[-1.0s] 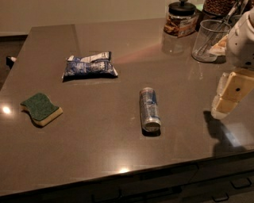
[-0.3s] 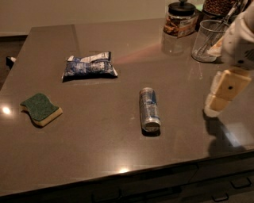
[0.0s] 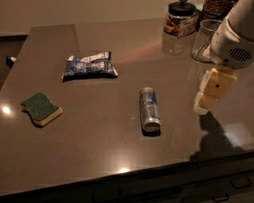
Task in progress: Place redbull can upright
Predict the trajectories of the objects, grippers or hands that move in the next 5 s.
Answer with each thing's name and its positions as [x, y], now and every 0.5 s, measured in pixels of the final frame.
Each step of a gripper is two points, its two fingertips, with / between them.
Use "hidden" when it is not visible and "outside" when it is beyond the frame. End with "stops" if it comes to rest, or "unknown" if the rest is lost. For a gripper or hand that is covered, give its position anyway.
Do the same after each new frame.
silver and blue Red Bull can: [150, 110] [150, 110] [150, 110] [150, 110] [150, 110] [150, 110] [150, 110] [149, 109] [148, 108] [143, 89] [142, 70]
robot gripper with tan fingers: [199, 111]/[204, 54] [172, 105]/[193, 61] [155, 102]/[189, 69] [144, 100]/[187, 77] [132, 98]/[186, 86] [127, 100]/[183, 91] [125, 102]/[177, 95] [127, 103]/[167, 98] [136, 103]/[156, 100] [132, 84]/[149, 78] [131, 66]/[145, 58]

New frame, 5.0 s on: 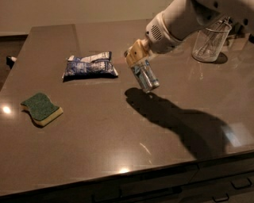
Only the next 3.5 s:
silver and blue Red Bull can: [142, 70] [145, 62] [148, 54] [149, 49] [147, 53] [146, 57] [148, 61] [149, 64]
robot gripper with tan fingers: [131, 66]/[145, 58] [135, 58]/[146, 50] [138, 49]/[148, 41] [141, 45]/[148, 36] [139, 49]/[147, 40] [139, 53]/[147, 44] [141, 58]/[149, 49] [143, 61]/[152, 52]

